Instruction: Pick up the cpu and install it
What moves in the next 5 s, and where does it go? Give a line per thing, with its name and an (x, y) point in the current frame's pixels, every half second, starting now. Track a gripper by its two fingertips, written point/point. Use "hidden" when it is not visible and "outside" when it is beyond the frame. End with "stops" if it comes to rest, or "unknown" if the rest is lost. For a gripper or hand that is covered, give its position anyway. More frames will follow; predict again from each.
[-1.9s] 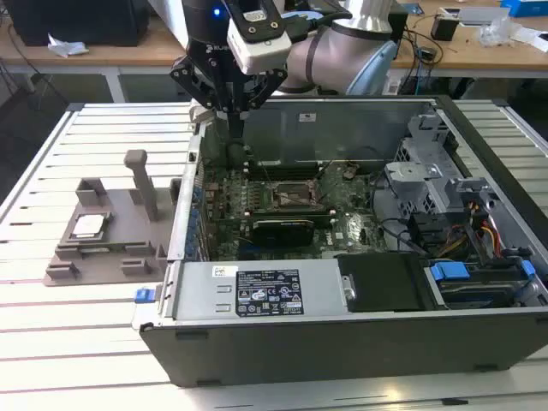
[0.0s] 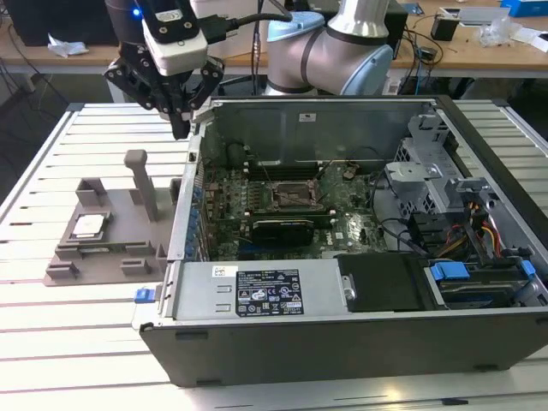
black two-finger robot gripper: (178, 138)/(184, 137) (168, 138)/(174, 137) (158, 139)/(164, 138) (151, 139)/(157, 138) (145, 139)/(151, 138) (137, 139)/(143, 138) (131, 140)/(137, 139) (127, 140)/(133, 139) (122, 140)/(128, 139) (118, 140)/(124, 139) (114, 140)/(120, 139)

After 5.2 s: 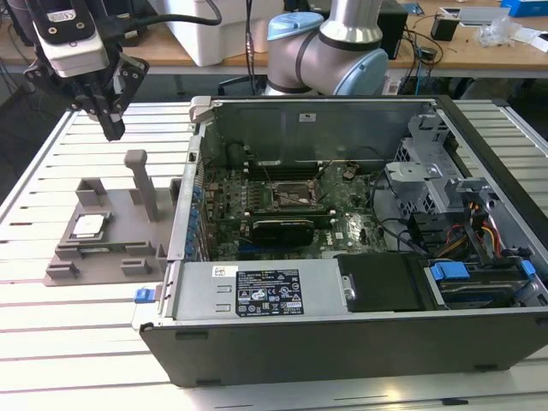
black two-finger robot gripper: (112, 140)/(118, 139) (108, 140)/(114, 139) (103, 140)/(109, 139) (99, 140)/(105, 139) (93, 140)/(99, 140) (87, 140)/(93, 140) (81, 140)/(87, 140) (76, 140)/(82, 140) (70, 140)/(76, 140) (65, 140)/(71, 140) (60, 140)/(66, 140)

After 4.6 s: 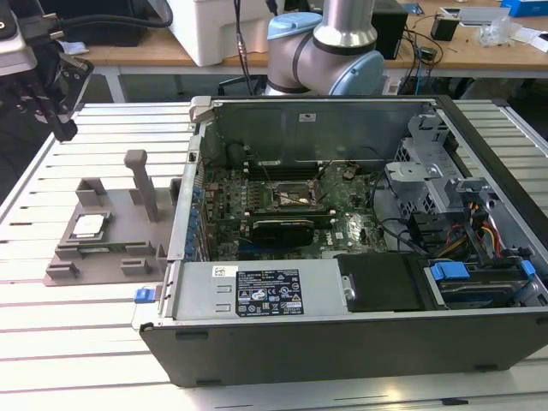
black two-finger robot gripper: (64, 140)/(70, 140) (59, 140)/(65, 140) (53, 140)/(59, 140) (45, 140)/(51, 140) (34, 141)/(40, 140) (24, 142)/(30, 141) (15, 143)/(23, 142) (11, 142)/(27, 142) (7, 142)/(31, 141) (3, 142)/(35, 141) (1, 142)/(37, 141)

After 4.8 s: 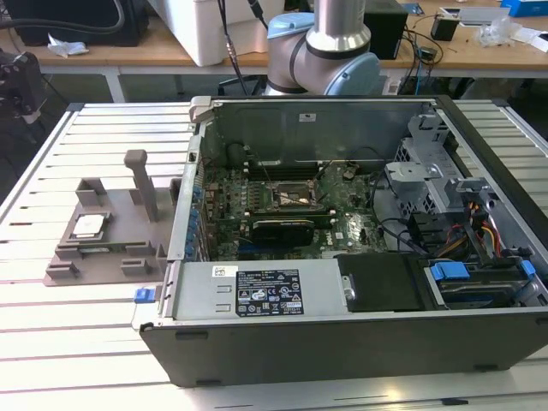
black two-finger robot gripper: (1, 141)/(37, 140) (1, 143)/(38, 142) (1, 144)/(38, 143) (1, 145)/(39, 144) (1, 147)/(40, 146) (2, 150)/(41, 149) (2, 151)/(42, 151) (3, 153)/(42, 152) (3, 155)/(43, 154) stops

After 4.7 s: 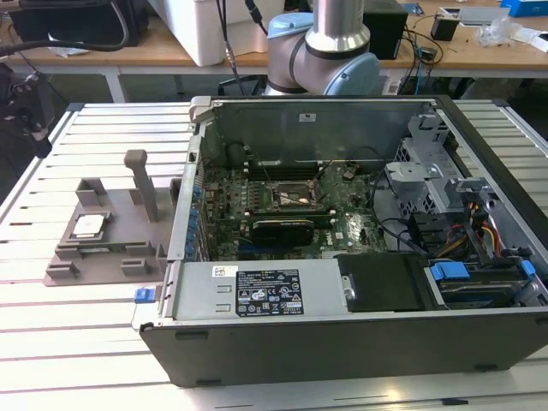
black two-finger robot gripper: (4, 157)/(44, 156) (5, 158)/(44, 158) (5, 160)/(45, 159) (6, 162)/(46, 161) (7, 163)/(47, 162) (7, 165)/(48, 164) (8, 167)/(48, 165) (9, 168)/(49, 166) (10, 169)/(50, 167) stops

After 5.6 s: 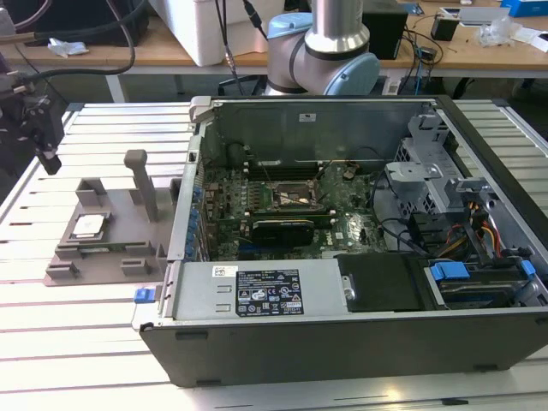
black two-finger robot gripper: (13, 175)/(53, 173) (14, 177)/(54, 175) (16, 179)/(55, 178) (17, 182)/(56, 180) (18, 183)/(58, 181) (20, 186)/(59, 183) (21, 187)/(60, 185) (23, 190)/(63, 188) (29, 194)/(68, 192) (35, 197)/(73, 195) (42, 201)/(79, 198)

